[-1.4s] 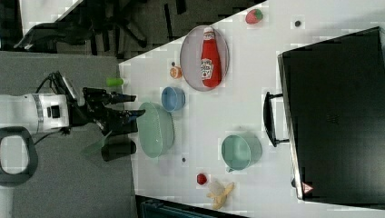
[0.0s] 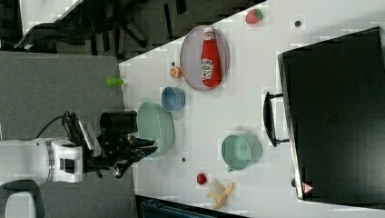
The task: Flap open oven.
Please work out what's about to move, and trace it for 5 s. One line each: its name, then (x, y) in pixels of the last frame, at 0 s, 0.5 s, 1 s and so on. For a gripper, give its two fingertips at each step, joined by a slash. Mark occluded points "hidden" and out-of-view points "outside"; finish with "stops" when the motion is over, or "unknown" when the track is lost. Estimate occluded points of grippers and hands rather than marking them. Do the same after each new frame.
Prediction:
oven door with black handle: (282, 119) (282, 119) (282, 119) (282, 119) (282, 119) (281, 119) (280, 119) (275, 118) stops
black robot gripper: (158, 148)/(155, 142) (195, 136)/(190, 132) (231, 125)/(224, 123) (260, 123)/(254, 125) (280, 121)/(274, 125) (281, 120)/(274, 123) (280, 119)/(274, 120) (268, 117)/(263, 118) (257, 115)/(253, 116) (249, 114)/(245, 115) (241, 113)/(237, 114)

